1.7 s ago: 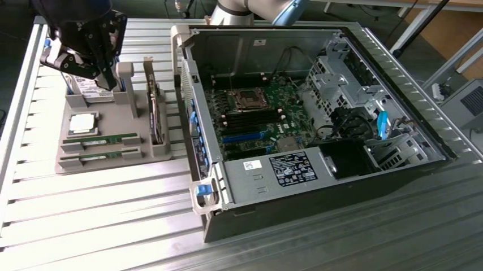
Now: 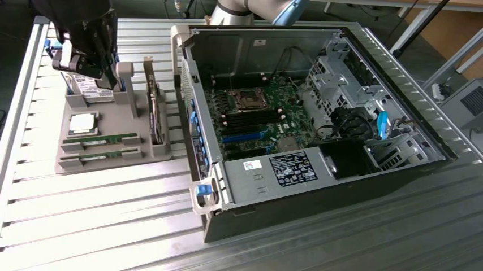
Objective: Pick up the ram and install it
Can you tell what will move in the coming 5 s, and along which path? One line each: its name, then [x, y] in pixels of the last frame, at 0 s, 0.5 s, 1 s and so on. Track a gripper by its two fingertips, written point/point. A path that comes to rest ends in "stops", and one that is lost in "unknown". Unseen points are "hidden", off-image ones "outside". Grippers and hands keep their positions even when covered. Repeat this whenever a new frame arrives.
gripper: [109, 85]/[109, 85] [109, 85]/[109, 85] [109, 85]/[109, 85] [109, 85]/[109, 85] [109, 85]/[109, 85] [107, 81]/[105, 91] [101, 84]/[99, 94] [99, 86]/[97, 96] [99, 91]/[97, 101] [99, 93]/[97, 103] [99, 95]/[97, 105]

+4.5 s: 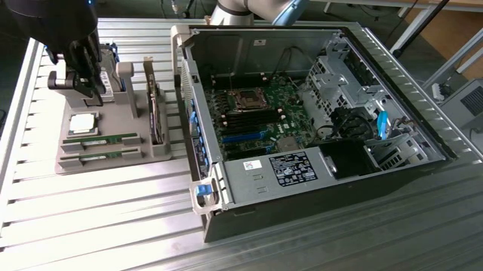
gripper: [99, 93]/[97, 103] [99, 95]/[97, 105] [99, 97]/[97, 107] [100, 99]/[97, 109] [100, 100]/[98, 110] [101, 103]/[99, 113] [102, 105]/[99, 115] [102, 107]/[100, 117] [103, 108]/[101, 118] stops

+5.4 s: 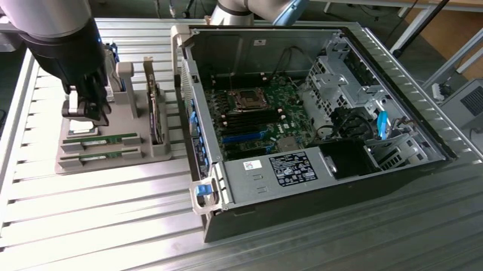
gripper: [105, 113]/[103, 123] [105, 115]/[104, 125] [106, 118]/[105, 127] [107, 121]/[105, 131] [108, 123]/[106, 133] [109, 125]/[107, 135] [109, 126]/[107, 136] [109, 128]/[107, 137] [108, 131]/[107, 140] [110, 138]/[108, 147] [111, 142]/[110, 151]

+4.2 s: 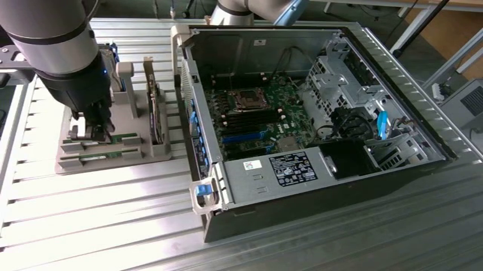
gripper: [109, 132]/[107, 141] [111, 141]/[110, 151] [111, 142]/[110, 152] [111, 143]/[109, 153] [106, 147]/[104, 157] [105, 149]/[104, 158] [106, 149]/[104, 158] [106, 147]/[104, 157] [105, 151]/[105, 153] stops

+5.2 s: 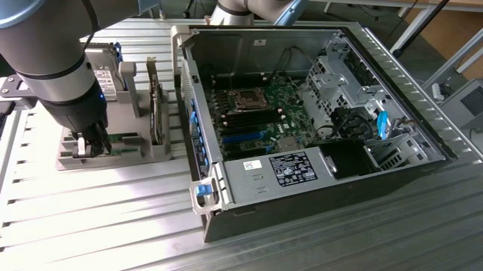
green RAM stick: [100, 153] [99, 152] [98, 150] [97, 149] [96, 147] [95, 145] [94, 143] [93, 142] stops
gripper: [105, 151]/[105, 151] [104, 149]/[104, 150] [103, 147]/[103, 148] [102, 146]/[102, 146] [101, 143]/[101, 144] [100, 141]/[100, 142] [99, 139]/[99, 140] [99, 138]/[98, 139] stops

